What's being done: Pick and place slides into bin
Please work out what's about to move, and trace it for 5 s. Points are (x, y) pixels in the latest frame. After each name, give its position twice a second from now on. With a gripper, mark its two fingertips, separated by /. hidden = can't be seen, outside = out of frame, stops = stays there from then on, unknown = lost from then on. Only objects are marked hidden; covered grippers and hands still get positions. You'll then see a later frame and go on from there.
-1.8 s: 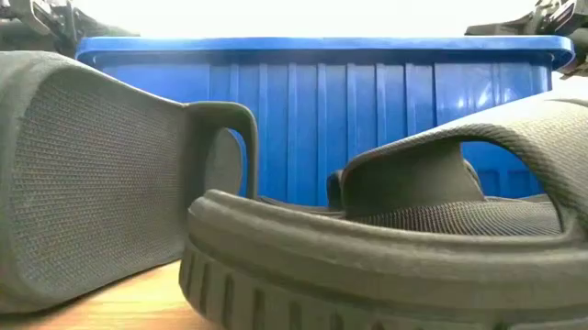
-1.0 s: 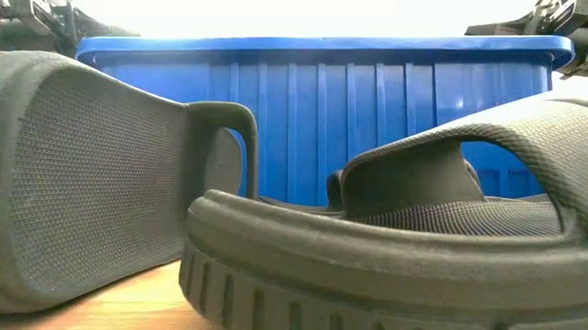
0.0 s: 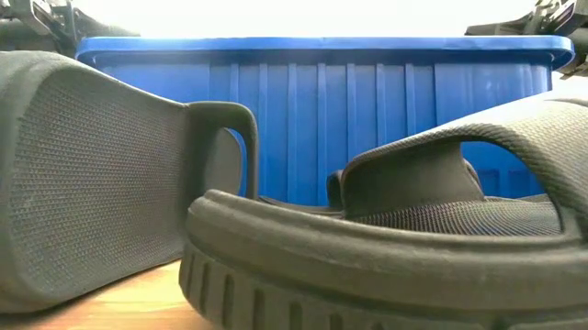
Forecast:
left gripper: (39, 30)/(48, 30) (27, 37)/(38, 37) (16, 43)/(28, 43) outside outside outside outside (5, 92)/(60, 82) (12, 143)/(74, 134) (32, 181)/(63, 176) outside
right gripper: (543, 29)/(552, 29) (533, 34)/(543, 34) (524, 38)/(533, 38) (499, 35)/(508, 35) (482, 25)/(490, 25) (482, 14)/(489, 13) outside outside outside outside outside

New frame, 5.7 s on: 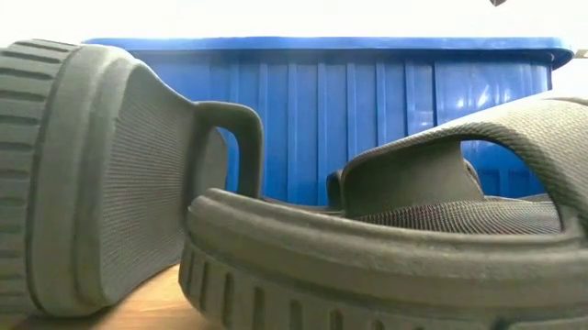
left gripper: outside (213, 29)/(220, 29) (226, 76)/(234, 76) (214, 118)/(223, 118) (193, 139)/(211, 139) (179, 140)/(213, 140) (187, 123)/(223, 123) (198, 101)/(234, 101) outside outside outside

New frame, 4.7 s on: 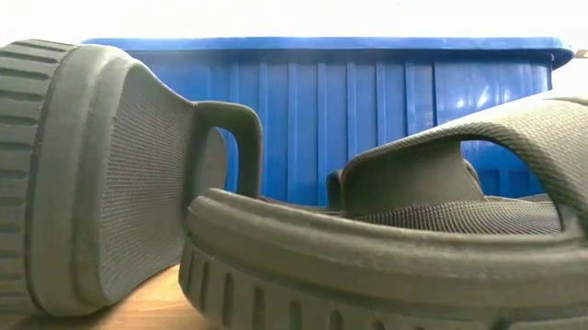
left gripper: outside outside outside outside outside outside (224, 72)/(233, 72) (220, 110)/(230, 110) (198, 128)/(225, 128) (196, 79)/(227, 78) (188, 48)/(216, 44)

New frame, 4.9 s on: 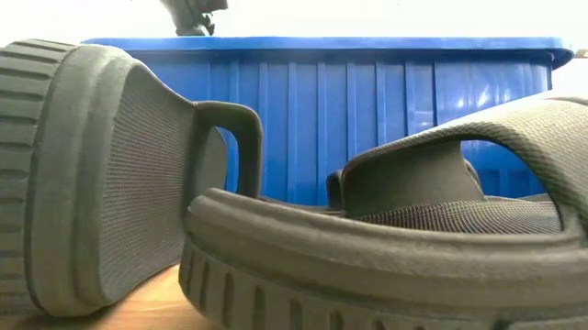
left gripper: (188, 48)/(216, 44) outside outside outside (5, 138)/(39, 134) (10, 178)/(38, 173) (18, 183)/(32, 179) outside outside outside (289, 105)/(300, 105)

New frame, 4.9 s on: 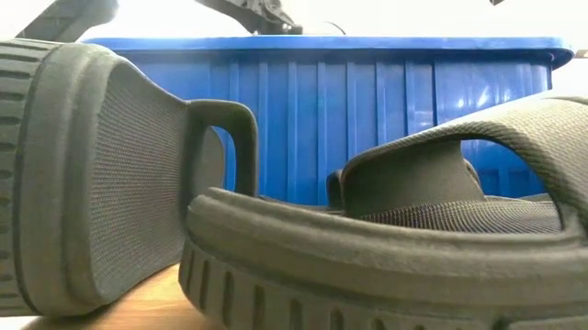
black slide sandal: (101, 175) (101, 175) (101, 175) (101, 175) (101, 175) (101, 175) (96, 181) (73, 212) (60, 87) hidden (310, 20)
left gripper: (289, 101)/(299, 101) (286, 120)/(306, 120) (281, 109)/(311, 109) (271, 78)/(303, 78) outside (236, 28)/(274, 62) (230, 149)/(264, 141) (161, 190)/(183, 190) (110, 87)/(129, 87) outside (288, 16)/(299, 16)

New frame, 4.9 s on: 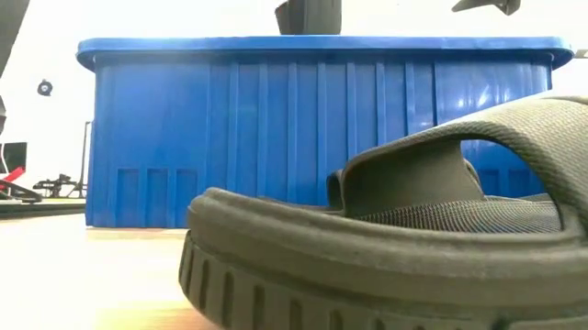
left gripper: (294, 2)/(305, 2) (266, 72)/(276, 72) (266, 119)/(276, 119) (262, 121)/(279, 121) (257, 122)/(282, 122) (253, 124)/(285, 124) outside outside outside outside (338, 54)/(331, 49)

